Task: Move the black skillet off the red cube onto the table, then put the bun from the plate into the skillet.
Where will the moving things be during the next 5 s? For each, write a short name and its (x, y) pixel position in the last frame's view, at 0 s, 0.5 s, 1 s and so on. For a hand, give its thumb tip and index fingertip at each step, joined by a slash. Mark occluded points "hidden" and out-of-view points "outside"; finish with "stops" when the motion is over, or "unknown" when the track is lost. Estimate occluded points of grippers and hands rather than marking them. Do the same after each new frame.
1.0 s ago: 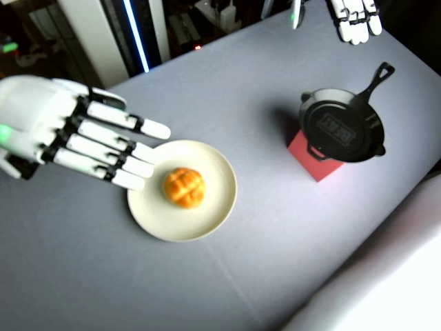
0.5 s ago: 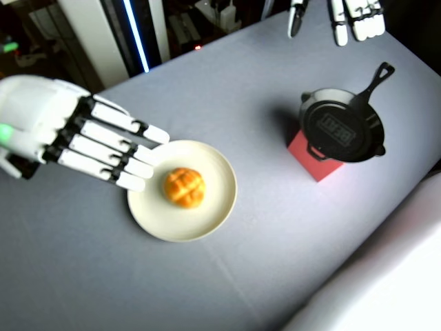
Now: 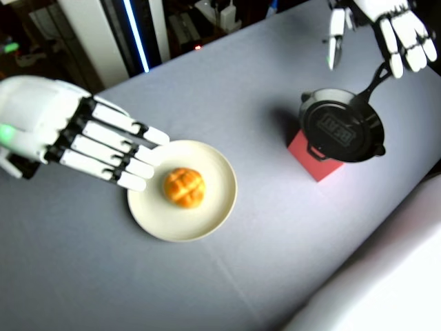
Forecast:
black skillet: (344, 122) (344, 122) (346, 123) (347, 124) (347, 122) (322, 91) (274, 73) (264, 78) (263, 98) (259, 104) (257, 102)
left robot hand: (130, 118)/(168, 141) (129, 121)/(168, 142) (129, 121)/(169, 144) (130, 121)/(169, 146) (130, 122)/(168, 147) (131, 123)/(167, 147) (131, 123)/(166, 149) (130, 124)/(165, 149) (130, 124)/(165, 149) stops
right robot hand: (331, 68)/(398, 77) (342, 97)/(396, 123) (346, 96)/(379, 112) (349, 94)/(366, 101) (347, 88)/(363, 96) (331, 62)/(346, 74) (302, 45)/(312, 61) (292, 46)/(299, 62) (286, 52)/(297, 72) (281, 51)/(291, 71) (280, 47)/(295, 65)

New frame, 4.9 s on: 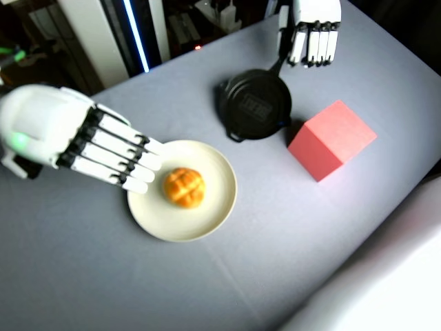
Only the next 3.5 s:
golden bun: (184, 188) (184, 188) hidden hidden (205, 148) (247, 105) (254, 97) (253, 97)
left robot hand: (130, 125)/(165, 150) (138, 134)/(177, 153) (163, 157)/(203, 166) (173, 175)/(205, 181) (191, 145)/(221, 140) (241, 97)/(276, 92) (247, 90)/(280, 86) (235, 87)/(274, 80)
right robot hand: (280, 47)/(291, 66) (280, 47)/(307, 64) (275, 37)/(329, 45) (276, 35)/(335, 38) (276, 35)/(333, 38) (274, 26)/(338, 39) (289, 19)/(351, 31) (290, 15)/(351, 26)

